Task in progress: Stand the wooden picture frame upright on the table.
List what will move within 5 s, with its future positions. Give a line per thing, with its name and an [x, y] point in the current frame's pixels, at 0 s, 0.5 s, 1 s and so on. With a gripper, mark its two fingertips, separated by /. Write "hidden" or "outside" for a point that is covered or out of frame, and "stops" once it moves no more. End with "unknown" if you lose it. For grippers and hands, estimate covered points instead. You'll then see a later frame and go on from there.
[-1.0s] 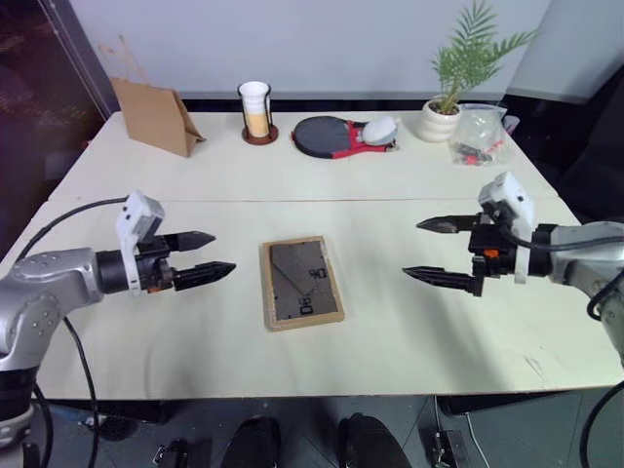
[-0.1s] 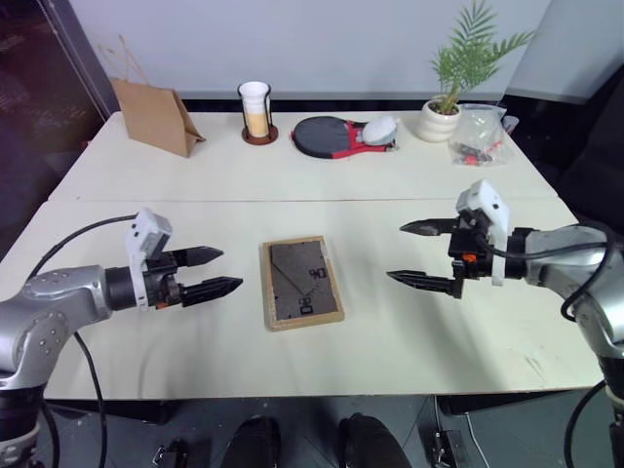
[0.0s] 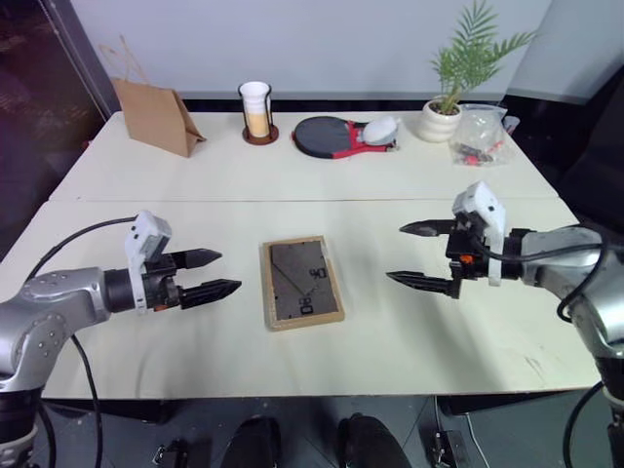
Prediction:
wooden picture frame: [301, 282] [301, 282] [301, 282] [297, 283] [291, 285] [294, 286] [289, 283] [297, 281] [299, 243] [302, 248] [292, 254]
left gripper: [222, 254]/[242, 283] [244, 271]/[253, 287] [266, 288]/[265, 291] [262, 293]/[265, 295] [257, 299]/[264, 299] [268, 303]/[279, 300] [272, 302]/[283, 297] [272, 299]/[281, 294] [273, 271]/[281, 263] [275, 278]/[284, 270] [267, 284]/[276, 276]
right gripper: [398, 229]/[385, 274] [370, 254]/[364, 278] [342, 280]/[342, 283] [340, 288]/[340, 291] [344, 295]/[344, 298] [330, 293]/[330, 296] [321, 304]/[321, 308] [330, 305]/[330, 309] [364, 195]/[358, 210] [309, 204]/[293, 237] [304, 205]/[289, 243]

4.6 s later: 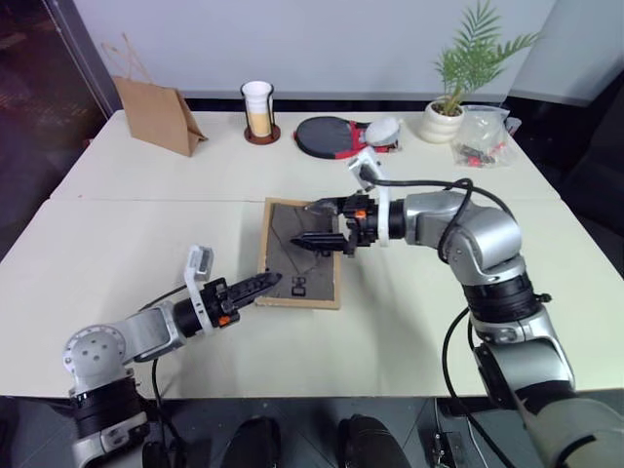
wooden picture frame: [300, 253] [290, 255] [285, 255] [293, 248] [295, 242] [300, 234] [303, 231] [302, 231] [296, 225] [297, 233] [299, 234]
left gripper: [273, 283]/[283, 275] [265, 284]/[274, 277] [262, 284]/[270, 276] [269, 279]/[277, 270] [271, 272]/[278, 264] [274, 265]/[282, 256] [276, 261]/[284, 253] [261, 260]/[271, 255] [192, 251]/[213, 264] [206, 248]/[227, 266] [220, 250]/[242, 270]
right gripper: [304, 208]/[289, 241] [304, 205]/[289, 243] [302, 206]/[289, 247] [300, 216]/[286, 256] [322, 203]/[308, 251] [349, 188]/[341, 230] [327, 193]/[327, 219] [311, 204]/[315, 222] [314, 232]/[309, 257] [329, 251]/[325, 278] [347, 259]/[348, 293]

